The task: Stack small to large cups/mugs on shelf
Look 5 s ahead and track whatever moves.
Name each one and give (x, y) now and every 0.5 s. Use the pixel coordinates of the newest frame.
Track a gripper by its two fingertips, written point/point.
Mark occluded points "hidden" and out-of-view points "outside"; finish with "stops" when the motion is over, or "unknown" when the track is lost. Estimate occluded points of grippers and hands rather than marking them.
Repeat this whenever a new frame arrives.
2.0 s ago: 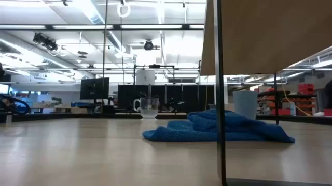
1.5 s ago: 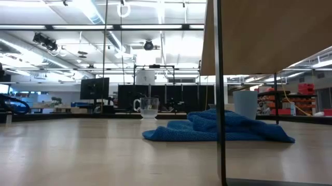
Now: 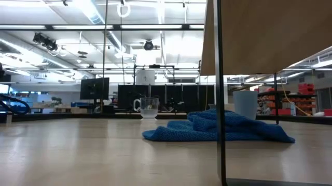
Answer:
wooden shelf with black metal legs: (267, 57) (267, 57) (267, 57) (267, 57) (267, 57) (267, 57) (267, 57) (267, 57) (267, 57) (258, 57) (243, 57)
robot's left gripper: outside outside outside outside outside (109, 11)/(110, 5) (113, 22)/(114, 17) (119, 34)/(121, 29) (130, 44)/(132, 39) (131, 50)/(133, 46) (130, 51)/(132, 47)
robot's right gripper: outside outside outside outside (278, 13)/(279, 15) (302, 28)/(304, 29) (310, 25)/(312, 27) (307, 53)/(309, 55) (297, 67)/(300, 68) (281, 74)/(281, 75) (264, 75)/(264, 76)

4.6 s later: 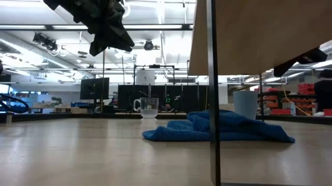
wooden shelf with black metal legs: (256, 57) (240, 57) (232, 57) (232, 57) (221, 57) (207, 57) (201, 57) (197, 57) (194, 57) stops
robot's left gripper: (131, 51)/(133, 46) (130, 51)/(132, 47) (128, 51)/(131, 47) (144, 57)/(147, 53) (147, 56)/(149, 50) (146, 57)/(148, 52) (143, 61)/(144, 57) (143, 61)/(145, 57) (142, 61)/(144, 58) (128, 54)/(129, 50) (113, 39)/(114, 35)
robot's right gripper: (277, 75)/(278, 75) (261, 75)/(261, 75) (283, 70)/(283, 71) (314, 52)/(314, 53) (300, 54)/(301, 54) (286, 51)/(286, 51) (289, 48)/(289, 48) (323, 19)/(323, 20) (292, 15)/(292, 16) (277, 43)/(277, 43) (243, 69)/(243, 69)

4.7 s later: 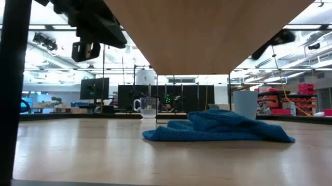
wooden shelf with black metal legs: (194, 57) (192, 57) (190, 57) (185, 57) stops
robot's left gripper: (121, 46)/(123, 43) (112, 34)/(113, 30) (111, 37)/(112, 33) (114, 40)/(115, 36) (123, 55)/(124, 53) (120, 46)/(120, 45) (119, 33)/(120, 32) (118, 37)/(119, 36) (114, 42)/(115, 41) stops
robot's right gripper: (253, 58)/(253, 58) (235, 73)/(235, 73) (232, 74)/(232, 74) (228, 71)/(228, 71) (235, 72)/(235, 72) (240, 50)/(241, 50) (277, 32)/(278, 33) outside outside outside outside

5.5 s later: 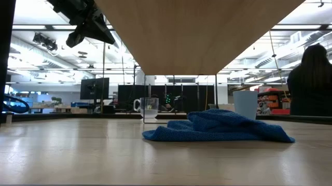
tall black cup: hidden hidden (331, 50) (288, 44) (250, 48) (250, 55) (249, 67) (235, 82) (216, 87) (206, 87) (209, 90)
robot's left gripper: (113, 43)/(114, 42) (113, 43)/(114, 42) (111, 46)/(112, 45) (113, 50)/(114, 49) (111, 55)/(112, 54) (111, 57)/(112, 56) stops
robot's right gripper: outside outside outside (298, 35)/(298, 35) (260, 38)/(261, 38) (259, 44)/(259, 44) (258, 55)/(258, 55) (239, 69)/(239, 70) (223, 77)/(223, 77) (212, 76)/(212, 76) (217, 77)/(217, 77)

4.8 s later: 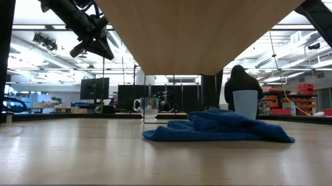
tall black cup: (209, 90) (210, 90) (219, 87) (256, 81) (270, 80) (270, 85) (271, 90) (271, 94) stops
robot's right gripper: (217, 76)/(217, 76) (217, 78)/(217, 78) (224, 70)/(224, 70) (260, 68)/(260, 68) (271, 66)/(271, 66) (272, 70)/(272, 70) (271, 69)/(271, 70) (270, 69)/(271, 71) (261, 56)/(263, 58) (254, 70)/(257, 70) (249, 86)/(252, 86)

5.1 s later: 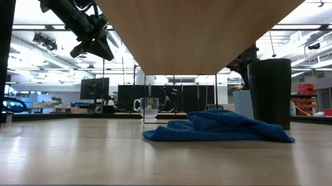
light blue cup: (245, 106) (245, 106) (245, 106) (243, 103) (248, 84) (279, 32) (325, 8) (328, 45) (331, 82) (331, 88) (329, 86)
robot's right gripper: (249, 88)/(252, 88) (248, 90)/(251, 90) (249, 97)/(252, 97) (250, 100)/(250, 100) (256, 80)/(256, 80) (283, 26)/(283, 26) outside outside outside outside outside

